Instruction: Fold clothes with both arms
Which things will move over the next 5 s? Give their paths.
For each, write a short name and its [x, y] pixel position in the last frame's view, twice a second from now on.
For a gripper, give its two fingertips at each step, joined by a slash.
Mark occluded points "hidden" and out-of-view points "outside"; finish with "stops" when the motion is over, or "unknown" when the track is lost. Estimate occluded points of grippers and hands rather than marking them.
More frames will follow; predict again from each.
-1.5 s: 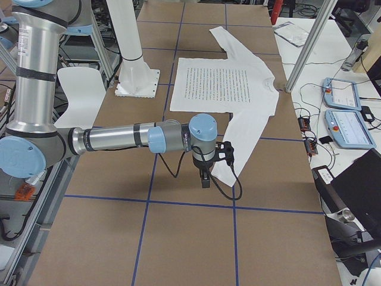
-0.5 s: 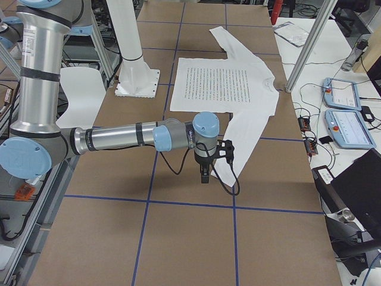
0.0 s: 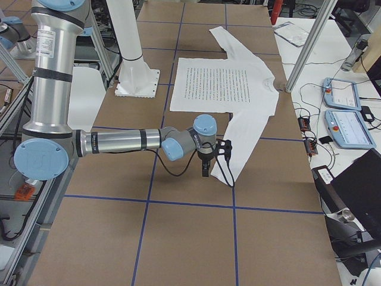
white long-sleeved shirt: [230, 95] [230, 95] [230, 95] [230, 95] [230, 94] [230, 94] [230, 92] [229, 88] [228, 83] [228, 81] [227, 80]
robot's right gripper: [208, 157]/[207, 174] [212, 164]/[211, 179] [215, 165]/[214, 179] [216, 167]/[215, 180] [216, 170]/[215, 180] [219, 166]/[218, 167] [234, 132]/[234, 133] [240, 95]/[240, 95] [240, 68]/[240, 68] [232, 56]/[233, 57] [228, 54]/[228, 54]

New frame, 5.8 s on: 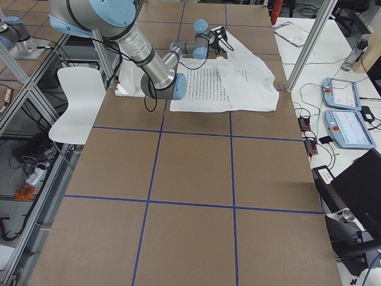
robot's left gripper: outside outside outside [224, 2]/[219, 6] [221, 13]/[219, 18] [217, 21]/[215, 25] [214, 27]/[212, 30] [212, 28]/[210, 32] stops
robot's right gripper: [220, 51]/[221, 53] [220, 51]/[222, 60] [234, 65]/[234, 75] [248, 96]/[251, 107] [249, 126]/[253, 140] [243, 134]/[247, 149] [241, 137]/[245, 152] stops

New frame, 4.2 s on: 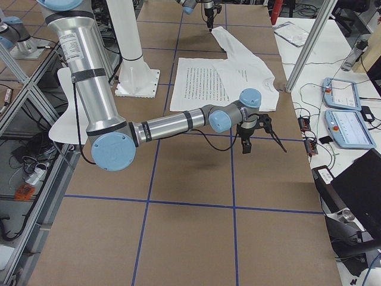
robot's left gripper: [212, 29]/[210, 32] [211, 30]/[211, 31] [211, 30]/[211, 31] [211, 31]/[210, 32] [211, 31]/[211, 31] [215, 31]/[215, 31] [226, 35]/[226, 35] [228, 47]/[228, 47] [225, 62]/[225, 62] [215, 77]/[215, 77] [209, 82]/[209, 82]

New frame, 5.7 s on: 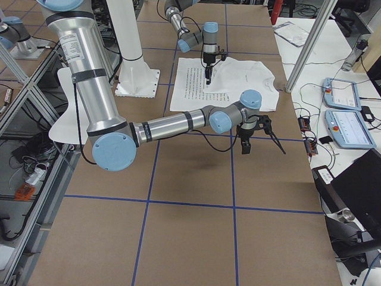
robot's left gripper: [209, 84]/[208, 85] [211, 80]/[208, 84] [222, 68]/[219, 73] [229, 52]/[223, 57] [230, 42]/[224, 46] stops
robot's right gripper: [240, 138]/[244, 153] [241, 130]/[244, 145] [241, 115]/[242, 128] [237, 100]/[237, 112] [229, 89]/[229, 98] [225, 82]/[225, 89] [223, 81]/[223, 88] [220, 83]/[220, 89] [223, 87]/[223, 92] [225, 90]/[226, 94] [226, 92]/[228, 96]

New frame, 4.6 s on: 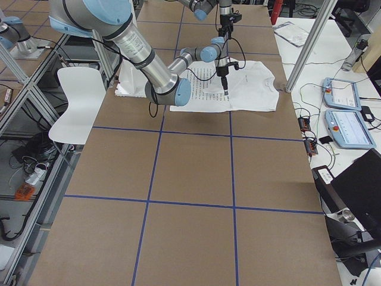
robot's left gripper: [229, 40]/[223, 44] [229, 40]/[223, 44] [229, 40]/[223, 44] [229, 40]/[223, 44] [229, 40]/[223, 44] [229, 40]/[223, 44] [229, 39]/[222, 44] [220, 35]/[215, 40] [201, 39]/[198, 44] [187, 48]/[185, 53] [183, 52]/[183, 57]
robot's right gripper: [225, 90]/[226, 95] [227, 91]/[229, 95] [229, 89]/[229, 94] [227, 91]/[226, 96] [224, 95]/[224, 99] [220, 106]/[223, 109] [221, 98]/[224, 104] [210, 96]/[210, 104] [191, 94]/[189, 104] [180, 96]/[178, 107] [179, 97]/[177, 108]

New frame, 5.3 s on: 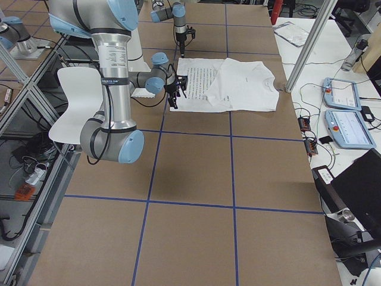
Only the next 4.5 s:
robot's right gripper: [179, 97]/[177, 108] [179, 98]/[177, 109] [179, 98]/[176, 109] [179, 98]/[176, 109] [178, 98]/[176, 109] [178, 98]/[176, 109] [178, 98]/[176, 109] [175, 99]/[172, 109] [173, 103]/[170, 111] [172, 105]/[170, 112]

